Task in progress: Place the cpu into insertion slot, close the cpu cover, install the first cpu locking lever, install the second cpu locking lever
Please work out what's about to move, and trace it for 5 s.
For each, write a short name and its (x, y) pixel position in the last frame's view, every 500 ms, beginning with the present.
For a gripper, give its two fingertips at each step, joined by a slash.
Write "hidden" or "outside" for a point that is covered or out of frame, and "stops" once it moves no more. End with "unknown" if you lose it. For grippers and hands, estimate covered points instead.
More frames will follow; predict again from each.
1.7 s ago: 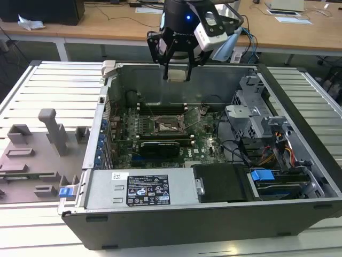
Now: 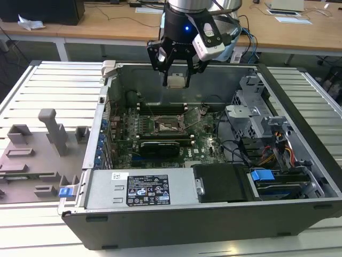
silver cpu chip: (176, 82) (176, 85) (176, 88) (175, 91) (175, 93) (175, 96) (174, 100) (174, 104) (174, 107) stops
gripper: (185, 87)/(166, 86) (184, 89)/(166, 88) (184, 92)/(166, 91) (184, 95)/(166, 94) (183, 97)/(166, 97) (183, 100)/(166, 99) (182, 104)/(165, 103) (182, 108)/(165, 108) (181, 111)/(165, 110) stops

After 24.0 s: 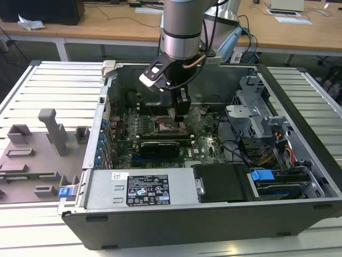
silver cpu chip: (177, 114) (175, 114) (173, 115) (172, 116) (172, 117) (172, 118) (172, 119) (172, 120) (171, 120) stops
gripper: (179, 121)/(176, 110) (175, 122)/(172, 111) (173, 123)/(171, 112) (173, 124)/(171, 113) (173, 126)/(171, 115) (173, 126)/(171, 115) (173, 127)/(171, 116) (172, 127)/(171, 116) (171, 127)/(170, 116) (169, 127)/(168, 116) (167, 130)/(166, 119)

